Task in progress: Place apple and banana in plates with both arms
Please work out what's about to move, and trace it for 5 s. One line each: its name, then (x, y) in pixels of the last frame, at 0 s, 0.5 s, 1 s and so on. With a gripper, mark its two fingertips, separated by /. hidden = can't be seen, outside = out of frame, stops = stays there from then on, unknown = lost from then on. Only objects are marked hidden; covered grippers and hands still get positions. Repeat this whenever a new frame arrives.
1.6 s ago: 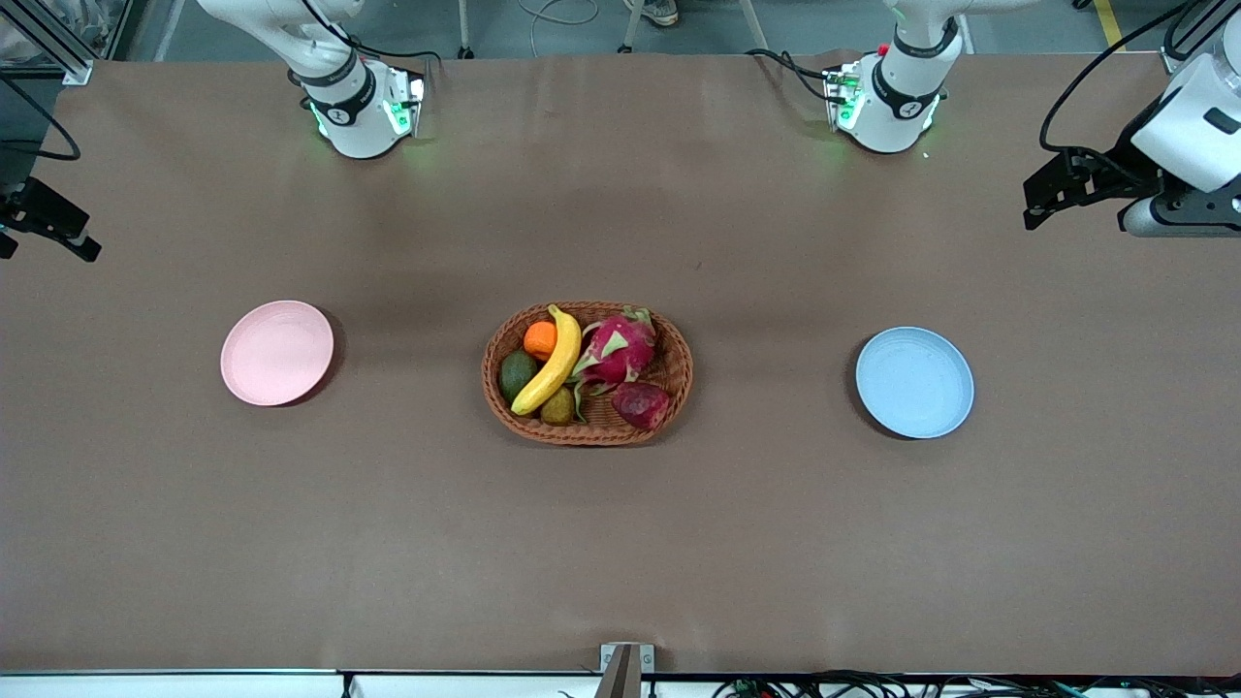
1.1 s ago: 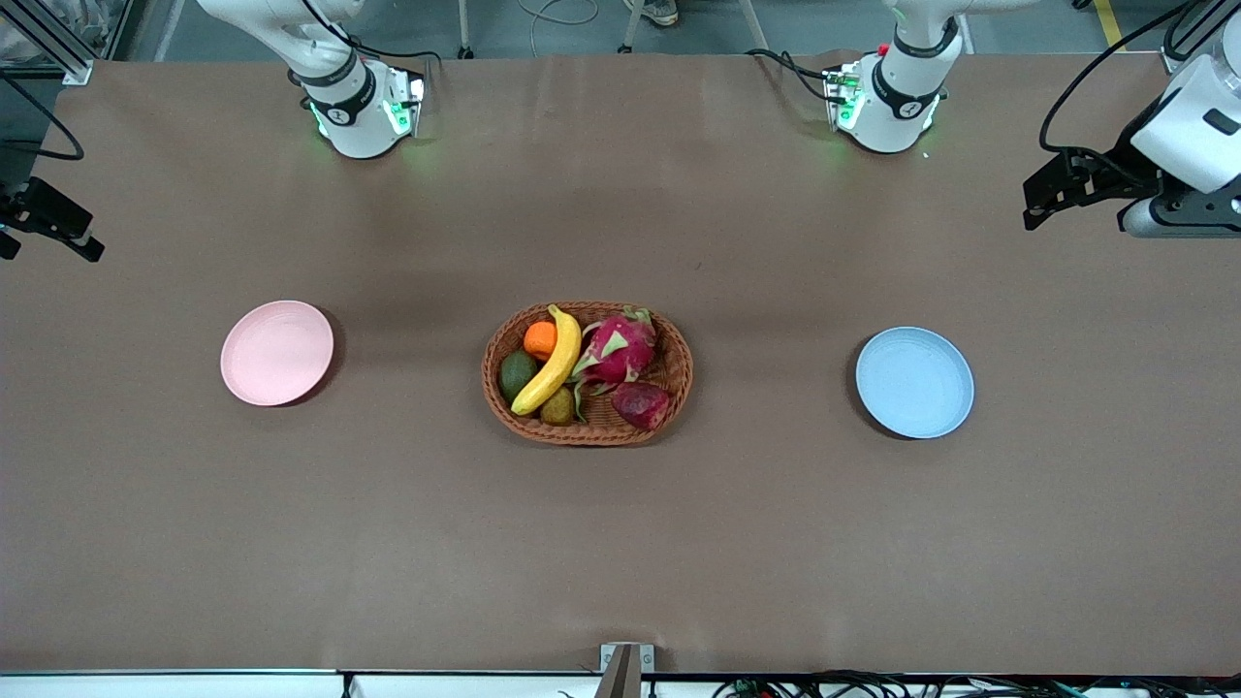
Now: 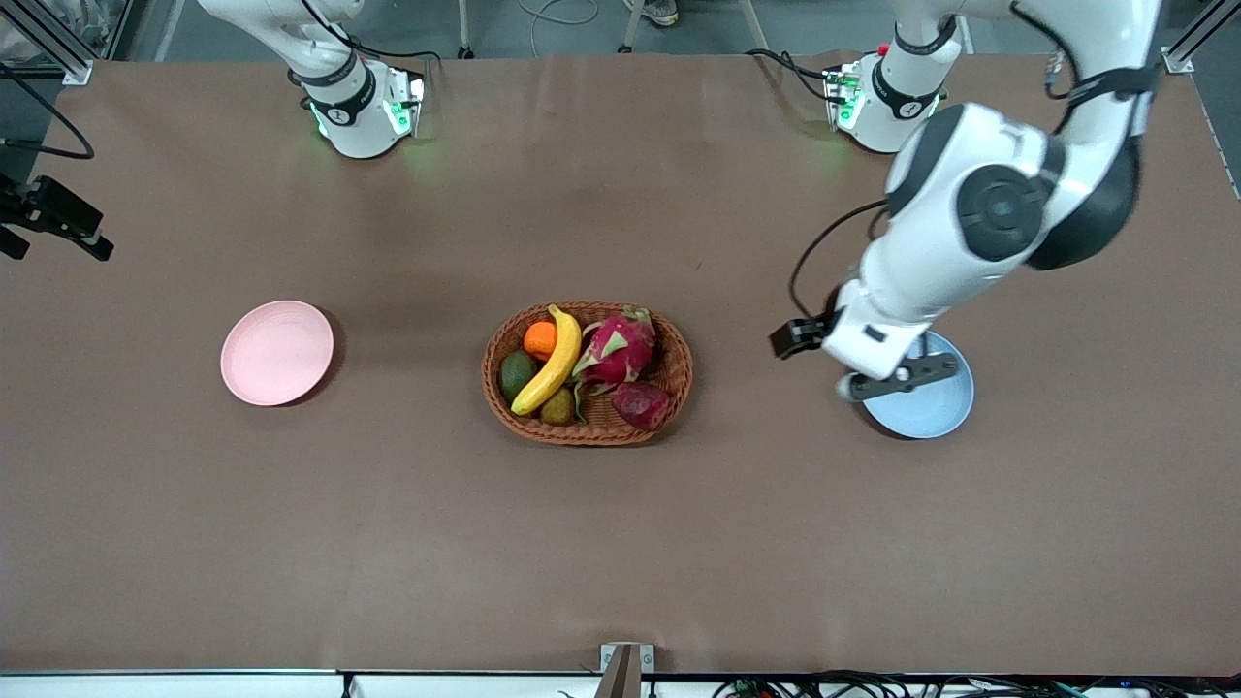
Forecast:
dark red apple: (642, 403) (642, 403) (642, 403) (642, 403) (642, 403) (678, 411) (778, 410) (888, 394) (900, 387) (906, 382) (912, 376)
robot's left gripper: (782, 353)/(843, 338) (672, 379)/(721, 350) (630, 400)/(667, 364) (626, 415)/(660, 379) (625, 422)/(651, 393) (650, 431)/(681, 403) (776, 424)/(816, 399) (877, 409)/(915, 388) (884, 399)/(921, 381) (891, 396)/(928, 378) (898, 389)/(934, 372)
robot's right gripper: (29, 254)/(108, 255) (34, 256)/(113, 257) (150, 310)/(222, 302) (316, 361)/(377, 362) (449, 351)/(498, 373) (522, 362)/(556, 385) (527, 366)/(555, 386) (535, 364)/(562, 383) (542, 363)/(566, 380) (547, 370)/(564, 382) (529, 374)/(547, 386)

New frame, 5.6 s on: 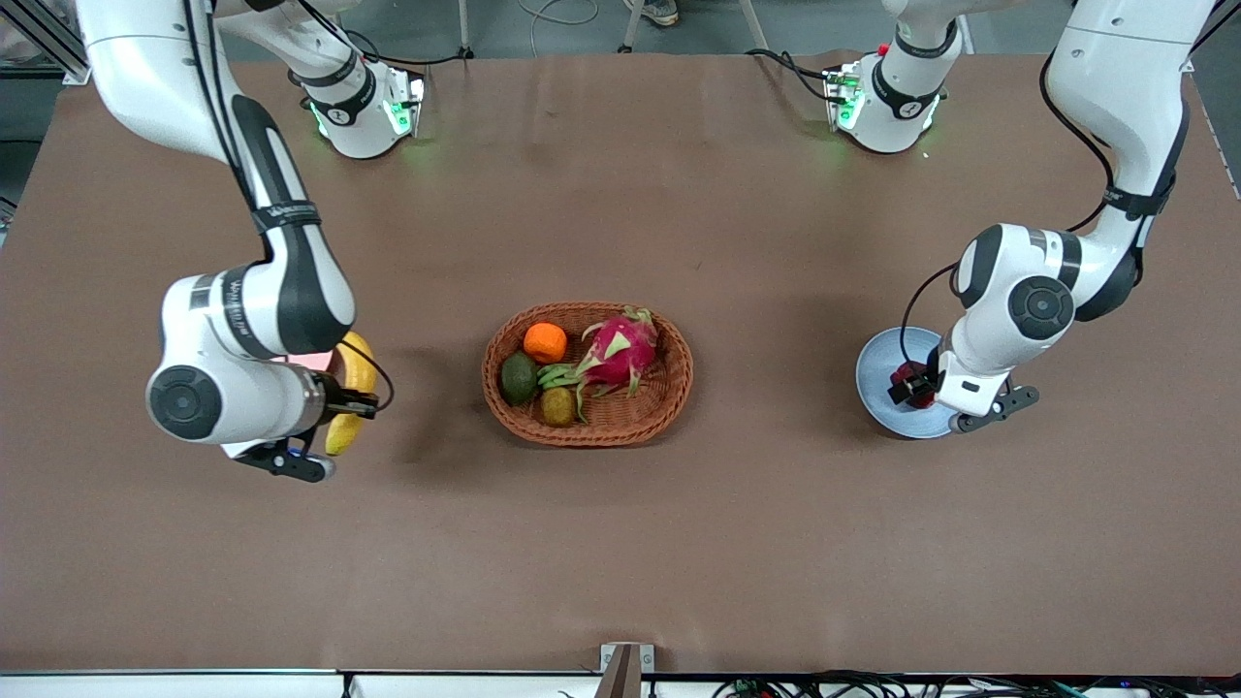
yellow banana: (351, 388) (316, 372) (281, 357) stops
robot's left gripper: (900, 400)/(945, 379) (966, 422)/(1026, 400) (1030, 370)/(1112, 360) (1048, 267)/(1137, 267) (1045, 211)/(1132, 214) (1038, 198)/(1125, 201) (1033, 194)/(1118, 199) stops
robot's right gripper: (346, 393)/(368, 399) (285, 370)/(307, 372) (264, 353)/(285, 354) (266, 349)/(288, 349) (217, 349)/(269, 352) (59, 331)/(133, 335) (1, 317)/(83, 322) outside/(66, 312) outside/(78, 280) (11, 277)/(91, 282) (11, 279)/(92, 283)

